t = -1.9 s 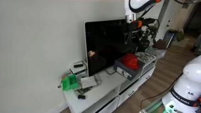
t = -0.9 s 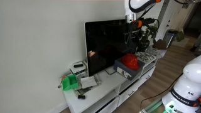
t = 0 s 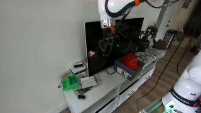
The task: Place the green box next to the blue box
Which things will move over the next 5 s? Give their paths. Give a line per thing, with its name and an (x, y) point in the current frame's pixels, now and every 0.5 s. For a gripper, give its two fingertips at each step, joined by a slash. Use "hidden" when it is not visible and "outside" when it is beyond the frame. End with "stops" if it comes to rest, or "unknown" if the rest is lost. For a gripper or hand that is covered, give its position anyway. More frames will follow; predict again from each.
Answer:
gripper: (116, 50)/(105, 53) (98, 58)/(87, 59) (95, 58)/(85, 60) (93, 64)/(83, 66) (89, 72)/(79, 73) (86, 75)/(77, 75) (85, 75)/(76, 76) (84, 77)/(76, 78) (82, 79)/(74, 79) (79, 81)/(75, 81) (76, 81)/(75, 81)

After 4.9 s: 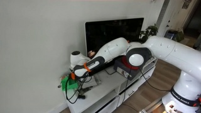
green plastic box: (69, 83) (66, 82) (67, 85) (67, 88) (67, 91) (79, 91) (84, 89) (85, 88) (93, 85) (102, 82) (108, 80)
gripper: (77, 81)/(75, 81) (75, 81)/(74, 81) (70, 83)/(69, 83) (69, 88)/(68, 88) (76, 87)/(75, 87) (88, 86)/(87, 86) (93, 85)/(92, 85) (93, 85)/(92, 85) (100, 88)/(99, 88) (111, 82)/(110, 82) (115, 79)/(114, 79)

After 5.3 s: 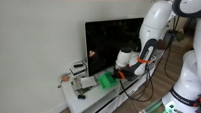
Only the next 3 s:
gripper: (115, 79)/(114, 79) (118, 80)/(117, 80) (117, 77)/(116, 77) (115, 76)/(114, 77) (115, 77)/(114, 77) (116, 76)/(112, 77) (117, 74)/(111, 76)

